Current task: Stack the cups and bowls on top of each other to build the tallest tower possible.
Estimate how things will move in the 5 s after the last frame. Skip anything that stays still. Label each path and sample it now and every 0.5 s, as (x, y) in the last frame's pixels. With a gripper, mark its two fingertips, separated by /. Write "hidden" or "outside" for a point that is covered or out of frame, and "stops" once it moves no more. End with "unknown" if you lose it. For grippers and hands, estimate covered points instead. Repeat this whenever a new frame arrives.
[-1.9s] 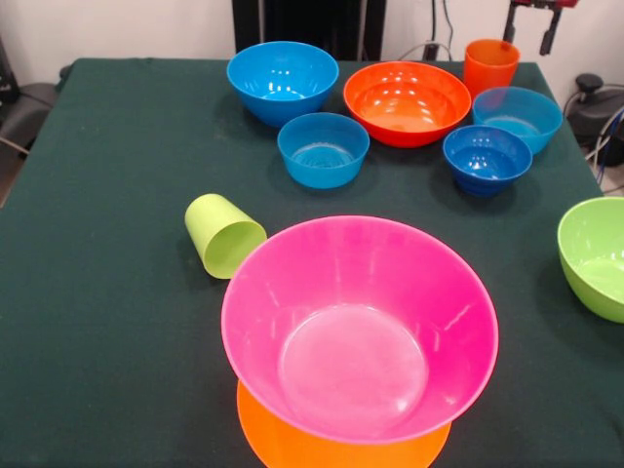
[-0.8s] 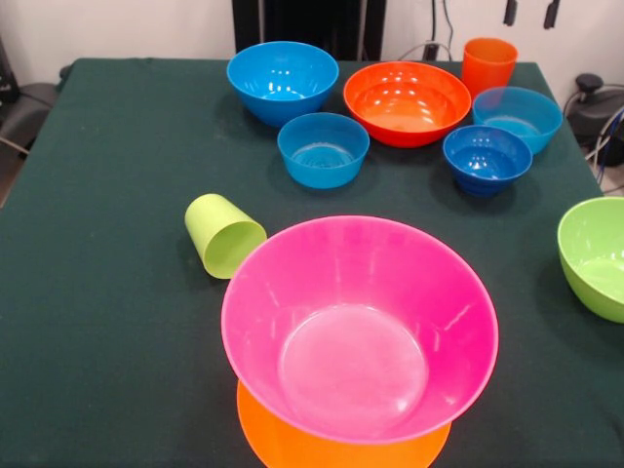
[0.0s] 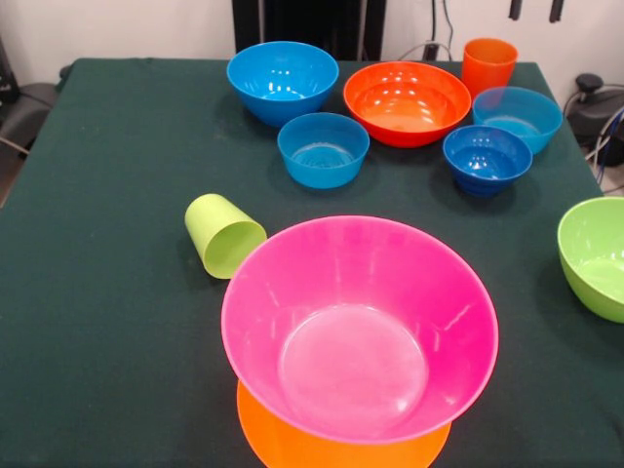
gripper: (555, 19)/(524, 17) (536, 25)/(505, 23) (532, 26)/(502, 24) (535, 25)/(505, 22) (537, 26)/(506, 24) (526, 37)/(496, 34) (516, 44)/(486, 40) (510, 50)/(481, 45) (507, 51)/(479, 46) (512, 51)/(483, 46) (522, 50)/(493, 46)

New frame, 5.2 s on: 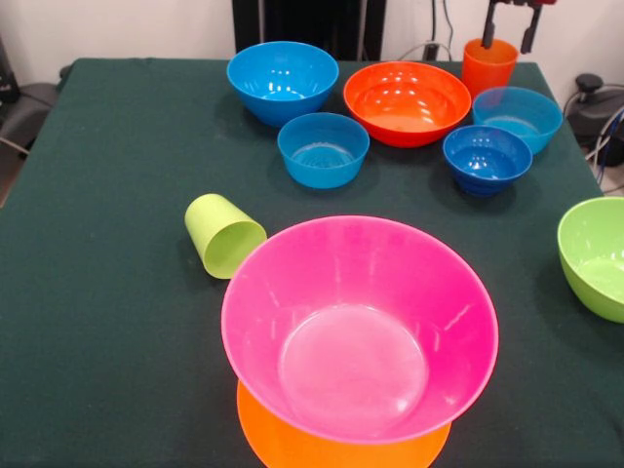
orange cup: (487, 68) (487, 68) (487, 68) (484, 67) (474, 66) (466, 65) (463, 59) (456, 37) (458, 13) (459, 1) (436, 0)
gripper: (524, 51)/(495, 47) (533, 51)/(503, 48) (527, 56)/(498, 53) (509, 69)/(481, 65) (495, 77)/(486, 76) (489, 77)/(489, 77) (489, 74)/(489, 74) (482, 46)/(482, 46) (484, 21)/(484, 21) outside outside

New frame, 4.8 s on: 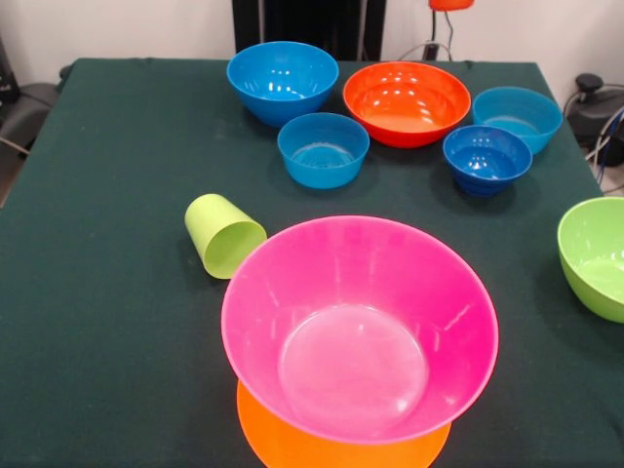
orange cup: (449, 0) (422, 0) (415, 22) (395, 63) (364, 88) (324, 94) (296, 69) (348, 111) (388, 214) (360, 273) (365, 302)
large pink bowl: (359, 330) (359, 330) (359, 330) (359, 330) (359, 330) (359, 330) (359, 330) (359, 330) (355, 392) hidden hidden
large light orange bowl: (344, 392) (344, 392) (344, 392) (344, 392) (344, 392) (344, 392) (344, 392) (344, 392) (344, 392) (344, 392) (347, 410)
gripper: outside outside (449, 36)/(449, 36) (428, 81)/(428, 81) (395, 106)/(395, 106) (354, 113)/(354, 113) (332, 87)/(332, 87) (389, 127)/(389, 127) (431, 230)/(431, 230) (402, 299)/(402, 299) (409, 330)/(409, 330)

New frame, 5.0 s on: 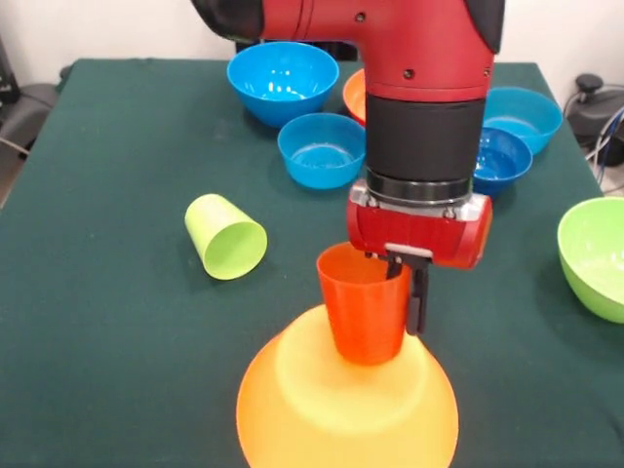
orange cup: (365, 302) (382, 322) (398, 320) (409, 297) (495, 296) (534, 299) (531, 300) (518, 303) (495, 309) (465, 320) (444, 332)
large light orange bowl: (347, 410) (353, 425) (357, 432) stops
gripper: (409, 330)/(409, 330) (434, 361)/(434, 361) (450, 371)/(400, 358) (474, 235)/(429, 228) (484, 152)/(441, 146) (476, 151)/(435, 144) (477, 156)/(438, 149) (479, 157)/(440, 150) (487, 155)/(449, 148) (488, 156)/(451, 149) (494, 157)/(460, 150)

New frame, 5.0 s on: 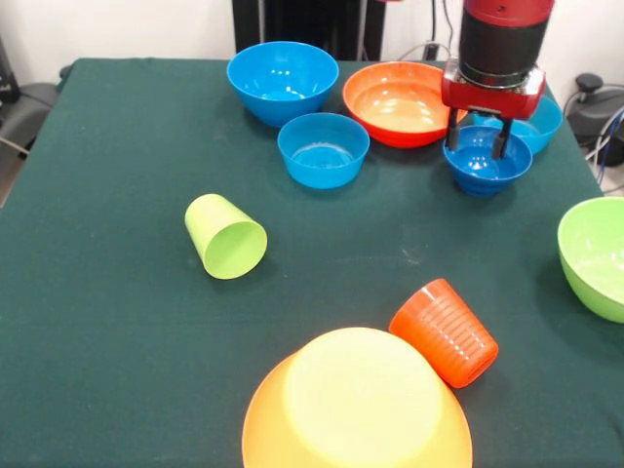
gripper: (494, 157)/(460, 150) (550, 153)/(515, 147) (572, 163)/(534, 157) (573, 169)/(533, 161) (575, 163)/(532, 153) (577, 194)/(540, 185) (539, 238)/(539, 238) (496, 300)/(496, 300) (478, 347)/(478, 347) (447, 383)/(447, 383) (399, 425)/(399, 425)

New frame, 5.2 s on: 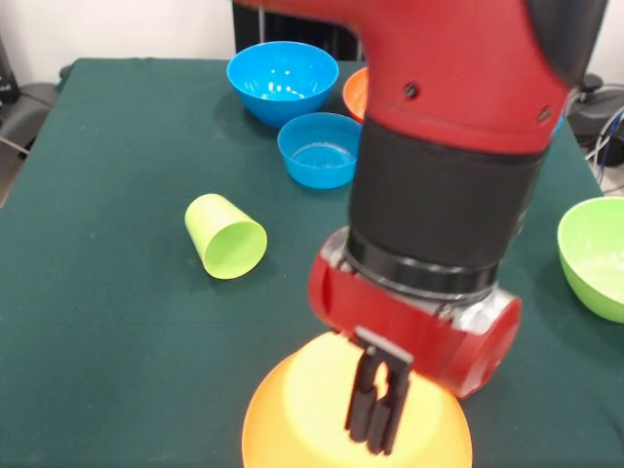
gripper: (370, 445)/(370, 445) outside outside outside outside outside outside outside outside outside outside

